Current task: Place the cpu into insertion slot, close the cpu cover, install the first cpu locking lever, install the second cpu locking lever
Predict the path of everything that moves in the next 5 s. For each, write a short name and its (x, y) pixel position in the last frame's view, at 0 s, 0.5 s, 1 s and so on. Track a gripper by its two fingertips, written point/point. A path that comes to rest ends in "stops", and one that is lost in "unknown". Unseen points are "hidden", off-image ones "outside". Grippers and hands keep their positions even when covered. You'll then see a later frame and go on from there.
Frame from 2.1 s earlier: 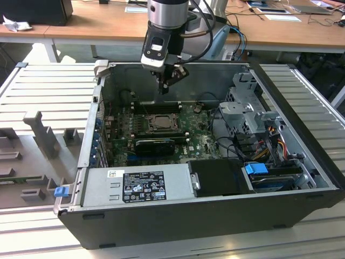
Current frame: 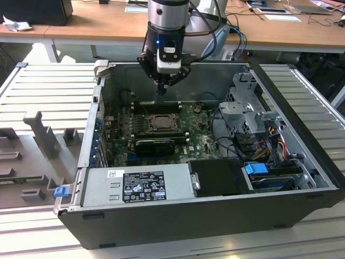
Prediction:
gripper: (162, 95)/(161, 95) (162, 95)/(161, 95) (161, 95)/(161, 95) (161, 95)/(161, 95) (161, 95)/(160, 95) (160, 96)/(160, 96) (158, 96)/(157, 96) (157, 97)/(156, 97) (156, 97)/(156, 97) (154, 98)/(154, 98) (152, 98)/(152, 98)

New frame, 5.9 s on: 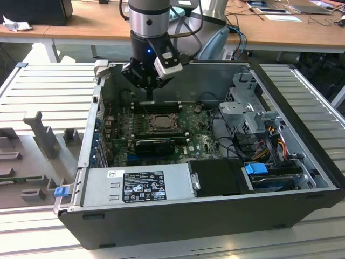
gripper: (150, 100)/(149, 100) (148, 100)/(148, 100) (145, 101)/(145, 101) (144, 102)/(144, 102) (143, 103)/(143, 103) (143, 103)/(143, 103) (142, 104)/(142, 104) (139, 105)/(139, 105) (136, 106)/(135, 106) stops

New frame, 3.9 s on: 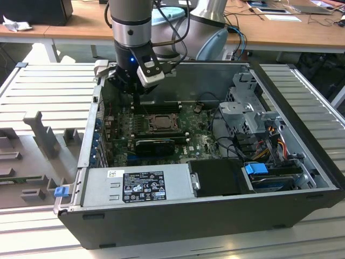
metal cpu locking lever: (142, 106) (142, 106) (143, 106) (145, 106) (147, 105) (149, 105) (150, 105) (160, 110) stops
gripper: (136, 106)/(136, 106) (135, 106)/(135, 106) (135, 105)/(134, 105) (134, 103)/(134, 103) (136, 102)/(135, 102) (142, 102)/(142, 102) (149, 102)/(149, 102) (155, 102)/(155, 102) (156, 102)/(156, 102) (158, 105)/(157, 105) (159, 106)/(159, 106)

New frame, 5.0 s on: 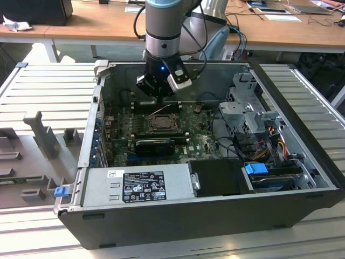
gripper: (159, 106)/(159, 106) (160, 107)/(160, 107) (161, 107)/(161, 107) (164, 108)/(164, 108) (165, 108)/(165, 108) (166, 110)/(166, 110) (166, 111)/(166, 111) stops

